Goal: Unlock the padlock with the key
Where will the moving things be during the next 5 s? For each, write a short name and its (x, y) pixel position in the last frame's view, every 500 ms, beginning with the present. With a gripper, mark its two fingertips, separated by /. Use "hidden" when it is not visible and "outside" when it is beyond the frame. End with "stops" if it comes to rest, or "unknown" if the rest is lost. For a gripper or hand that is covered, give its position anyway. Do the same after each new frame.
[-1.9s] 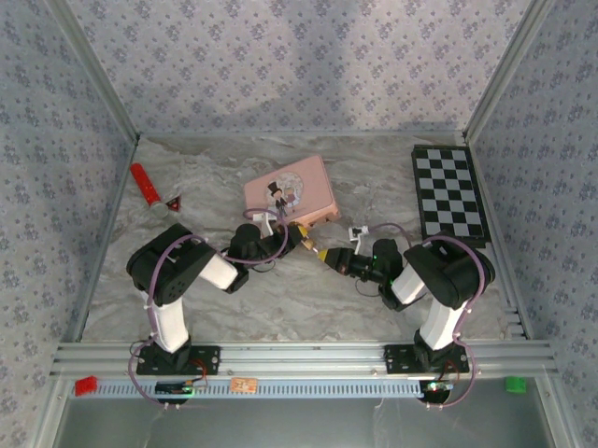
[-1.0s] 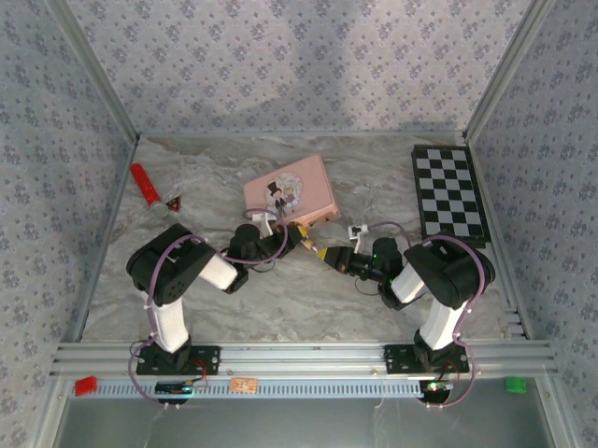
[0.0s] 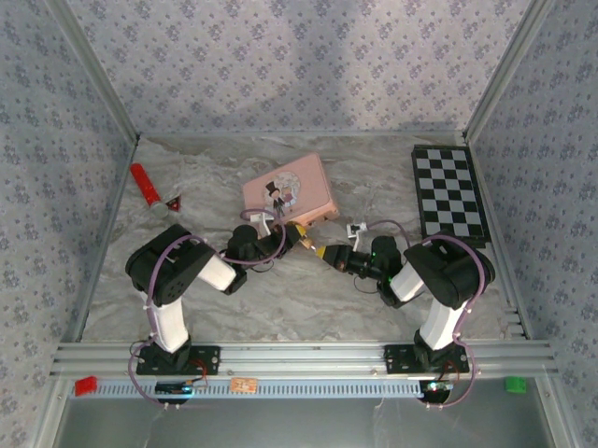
pink tin box: (290, 193) (290, 193) (290, 193) (289, 192) (289, 192) (289, 192) (289, 193) (292, 198) (295, 202) (296, 207) (297, 208)
robot's left gripper: (304, 232)/(304, 231) (304, 232)/(304, 231) (303, 231)/(304, 230) (303, 231)/(303, 230) (302, 232)/(302, 231) (302, 231)/(302, 230) (302, 231)/(302, 230) (304, 235)/(306, 233) (306, 238)/(308, 236) (305, 243)/(311, 238) (301, 255)/(309, 247)

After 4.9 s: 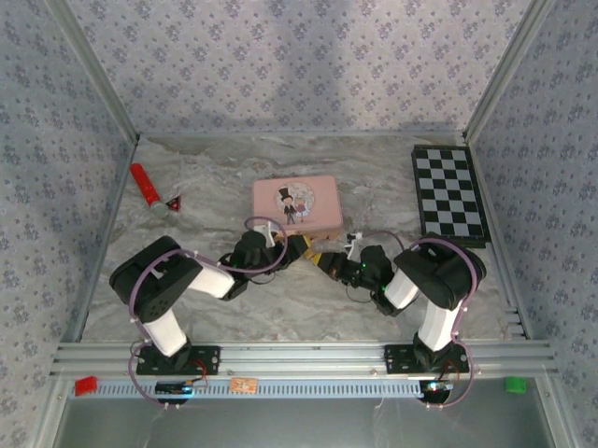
robot's right gripper: (314, 259)/(314, 259) (311, 261)/(311, 261) (311, 262)/(311, 262) (312, 261)/(312, 261) (313, 256)/(313, 256) (312, 253)/(312, 253) (315, 239)/(320, 245) (322, 254)/(337, 246) (316, 275)/(331, 257) (313, 277)/(324, 260) (310, 282)/(319, 265)

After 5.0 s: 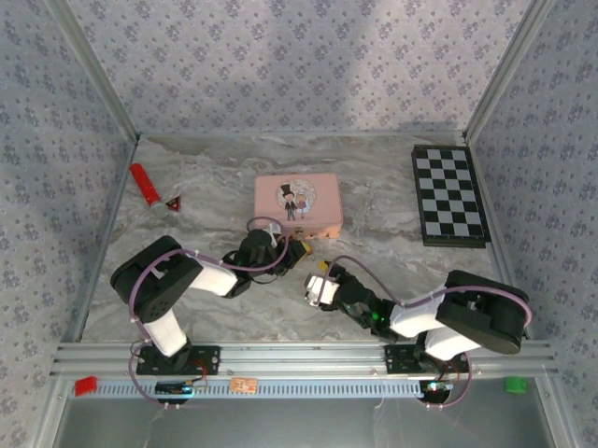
robot's right gripper: (311, 282)/(320, 265) (307, 266)/(314, 254) (308, 265)/(313, 256) (307, 265)/(310, 259) (308, 262)/(310, 259) (308, 260)/(309, 258) (308, 259)/(309, 258) (310, 257)/(311, 257) (313, 258)/(313, 258) (314, 263)/(314, 263) (314, 263)/(326, 261)

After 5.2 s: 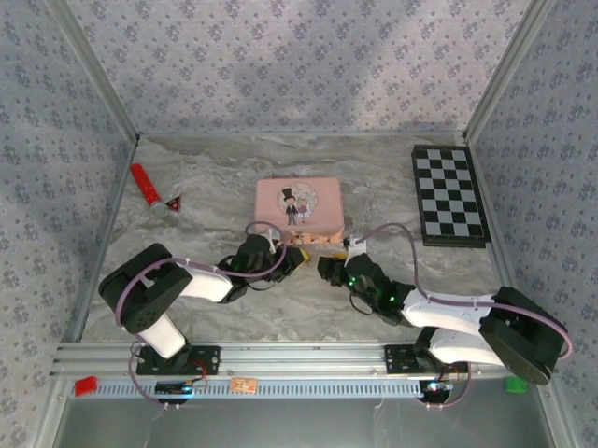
pink tin box: (299, 211) (295, 214) (295, 214) (295, 214) (300, 211) (309, 206) stops
brass padlock: (304, 253) (300, 259) (300, 259) (300, 259) (302, 256) (312, 248) (314, 246) stops
small silver key: (307, 266) (303, 273) (303, 273) (303, 273) (302, 270) (305, 258) (306, 256) stops
robot's left gripper: (305, 258)/(306, 257) (292, 269)/(299, 263) (270, 257)/(282, 250) (234, 229)/(249, 221) (253, 230)/(266, 224) (277, 239)/(289, 235) (271, 241)/(283, 236) stops
robot's right gripper: (321, 257)/(334, 256) (328, 254)/(342, 254) (326, 257)/(339, 257) (313, 256)/(325, 258) (312, 243)/(323, 245) (324, 231)/(333, 233) (323, 234)/(330, 235) (321, 238)/(326, 239) (318, 234)/(321, 235) stops

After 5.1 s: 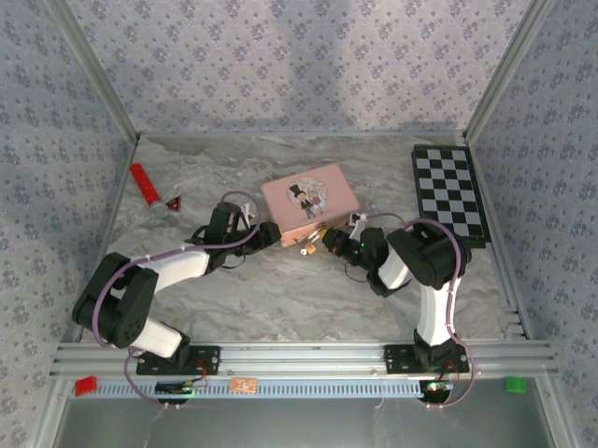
brass padlock: (313, 243) (317, 242) (321, 235) (325, 231) (327, 230) (345, 235) (366, 242) (388, 248) (392, 256) stops
small silver key: (304, 251) (310, 250) (314, 244) (317, 240) (320, 238) (337, 242) (358, 249) (379, 256) (386, 269) (390, 267) (392, 264)
robot's left gripper: (268, 239)/(280, 233) (268, 239)/(280, 233) (268, 240)/(280, 233) (268, 240)/(280, 233) (268, 240)/(280, 233) (267, 239)/(279, 232) (241, 238)/(254, 231) (210, 239)/(225, 230) (205, 244)/(220, 234) stops
robot's right gripper: (322, 232)/(322, 232) (328, 231)/(328, 231) (333, 227)/(333, 227) (336, 226)/(336, 226) (339, 225)/(339, 225) (346, 227)/(346, 227) (366, 228)/(366, 228) (395, 238)/(395, 238) (400, 250)/(400, 250) (395, 240)/(396, 240) (393, 239)/(393, 239)

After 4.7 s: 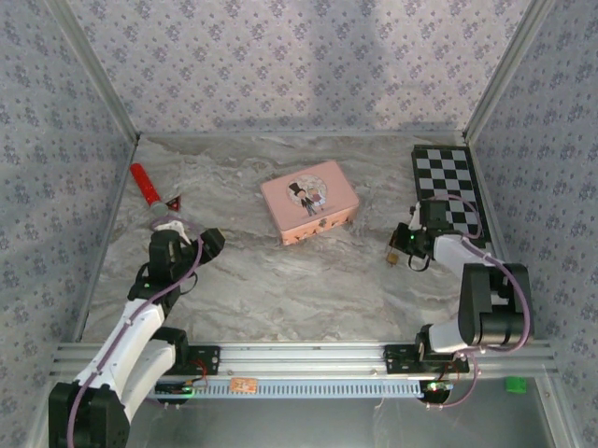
robot's left gripper: (203, 243)/(219, 233) (201, 245)/(218, 234) (197, 247)/(215, 236) (177, 238)/(205, 224) (155, 239)/(185, 222) (144, 236)/(177, 223) (159, 224)/(193, 219) (171, 221)/(203, 219) (170, 215)/(202, 213) stops
robot's right gripper: (394, 240)/(394, 240) (391, 238)/(394, 239) (389, 231)/(402, 237) (398, 213)/(420, 217) (407, 216)/(441, 225) (404, 217)/(439, 223) (395, 217)/(432, 216) (391, 216)/(426, 213) (395, 216)/(428, 214) (400, 212)/(432, 213) (401, 212)/(433, 214)

